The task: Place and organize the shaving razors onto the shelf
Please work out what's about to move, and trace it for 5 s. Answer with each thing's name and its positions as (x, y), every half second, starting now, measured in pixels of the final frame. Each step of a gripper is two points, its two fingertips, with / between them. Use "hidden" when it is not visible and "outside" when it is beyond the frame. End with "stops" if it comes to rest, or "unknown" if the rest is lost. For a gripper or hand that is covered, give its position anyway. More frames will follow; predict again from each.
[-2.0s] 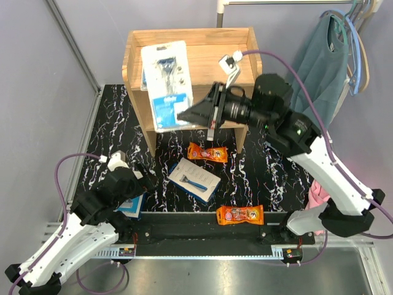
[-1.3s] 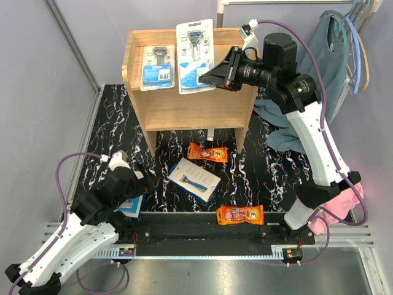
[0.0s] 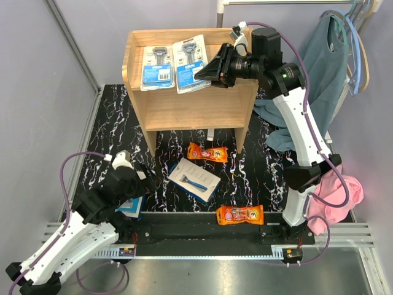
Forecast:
robot's right gripper: (196, 77)/(200, 81) (196, 74)/(201, 78) (194, 70)/(201, 77) (192, 67)/(202, 76) (195, 66)/(211, 75) (200, 65)/(218, 72) (197, 67)/(214, 73) (194, 68)/(211, 73) (194, 68)/(213, 72) (209, 66)/(230, 70) (198, 87)/(219, 87)

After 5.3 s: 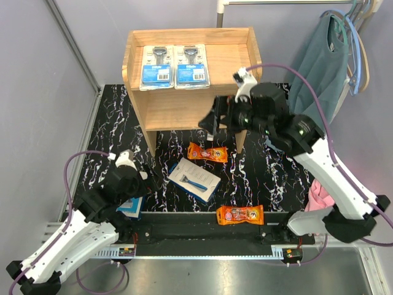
orange razor bag: (240, 215) (240, 215) (240, 215) (240, 215) (240, 215) (244, 215) (244, 211) (220, 195) (198, 181) (195, 202) (193, 216)
robot's left gripper: (144, 187)/(163, 180) (152, 189)/(170, 185) (164, 192)/(180, 188) (188, 207)/(205, 207) (209, 215)/(224, 214) (223, 219)/(235, 216) (231, 220)/(231, 220) (233, 206)/(233, 206) (197, 189)/(197, 189) (188, 209)/(188, 209) (177, 225)/(177, 225)
robot's right gripper: (200, 123)/(220, 120) (219, 169)/(237, 169) (223, 184)/(241, 189) (226, 186)/(243, 192) (231, 187)/(248, 194) (235, 189)/(251, 196) (235, 189)/(252, 197) (235, 188)/(252, 194) (230, 186)/(246, 187) (217, 187)/(233, 182) (206, 199)/(215, 190)

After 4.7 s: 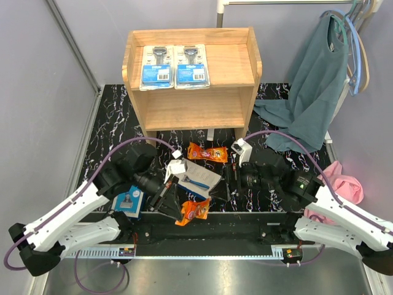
orange razor bag: (193, 211) (192, 219) (193, 217) (194, 215) (197, 211) (200, 206) (203, 200) (199, 188) (190, 168) (180, 149) (187, 97)
robot's left gripper: (183, 219)/(183, 219) (176, 226)/(176, 226) (179, 223)/(179, 223) (186, 216)/(186, 216) (190, 195)/(190, 195) (198, 189)/(198, 189) (202, 184)/(199, 189) (182, 173)/(195, 176) (143, 178)/(164, 175) (141, 183)/(163, 180) (141, 183)/(163, 180)
robot's right gripper: (210, 193)/(223, 186) (208, 202)/(216, 193) (202, 207)/(208, 198) (195, 214)/(199, 203) (200, 219)/(202, 208) (197, 213)/(198, 210) (204, 206)/(204, 206) (204, 204)/(204, 204) (204, 202)/(204, 202) (184, 170)/(184, 170) (188, 101)/(188, 101)

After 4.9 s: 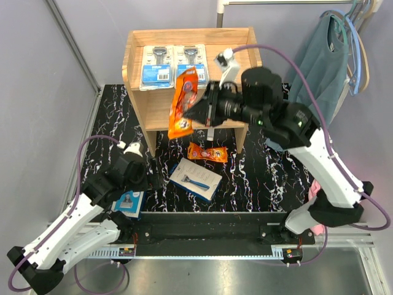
orange razor bag: (183, 103) (207, 66) (223, 58) (219, 61) stops
robot's left gripper: (141, 183)/(162, 180) (141, 183)/(163, 180) (141, 184)/(163, 181) (141, 184)/(163, 181) (141, 184)/(163, 181) (141, 184)/(163, 181) (141, 184)/(163, 181) (141, 184)/(163, 181) (142, 184)/(163, 181) (142, 184)/(163, 181) (154, 197)/(173, 191)
robot's right gripper: (185, 114)/(185, 114) (207, 77)/(207, 77) (222, 69)/(222, 69) (221, 67)/(225, 67) (213, 66)/(230, 68) (216, 56)/(239, 60) (213, 57)/(233, 58) (200, 128)/(220, 121) (209, 172)/(229, 168) (208, 170)/(229, 166) (202, 171)/(222, 167)

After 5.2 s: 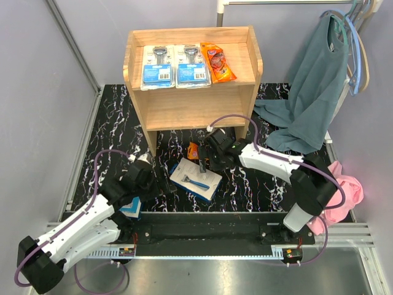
white and blue razor box: (195, 180) (195, 180) (194, 181) (193, 182) (186, 187) (182, 189) stops
robot's left gripper: (157, 194)/(175, 188) (157, 194)/(175, 187) (157, 193)/(175, 187) (157, 193)/(175, 186) (157, 191)/(175, 185) (161, 185)/(178, 177) (181, 179)/(196, 168) (198, 174)/(209, 160) (208, 172)/(214, 159) (212, 167)/(215, 155) (214, 159)/(215, 154)
robot's right gripper: (202, 171)/(221, 167) (191, 180)/(209, 177) (192, 178)/(211, 173) (194, 177)/(213, 172) (180, 192)/(198, 185) (196, 170)/(216, 168) (213, 169)/(233, 170) (221, 168)/(240, 170) (226, 168)/(244, 171) (230, 169)/(248, 173) (232, 171)/(250, 174)

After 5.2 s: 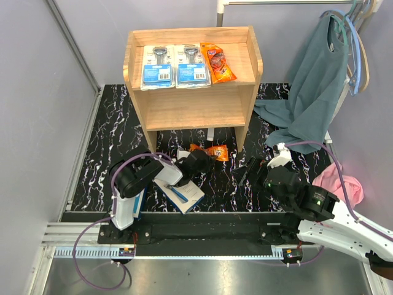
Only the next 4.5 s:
orange razor bag: (209, 152) (208, 155) (206, 163) (207, 168) (206, 178) (207, 182) (207, 183) (207, 182) (206, 181) (194, 165)
robot's left gripper: (215, 158)/(216, 156) (215, 159)/(215, 159) (212, 167)/(212, 167) (210, 174)/(210, 174) (206, 186)/(206, 186) (207, 192)/(207, 192) (207, 192)/(208, 193) (181, 180)/(197, 184) (149, 186)/(170, 182) (148, 188)/(169, 184)
robot's right gripper: (232, 171)/(250, 175) (232, 172)/(250, 176) (231, 174)/(249, 177) (223, 182)/(241, 183) (211, 188)/(228, 186) (210, 188)/(220, 187) (213, 189)/(213, 189) (213, 188)/(213, 188) (213, 188)/(213, 188) (201, 172)/(201, 172)

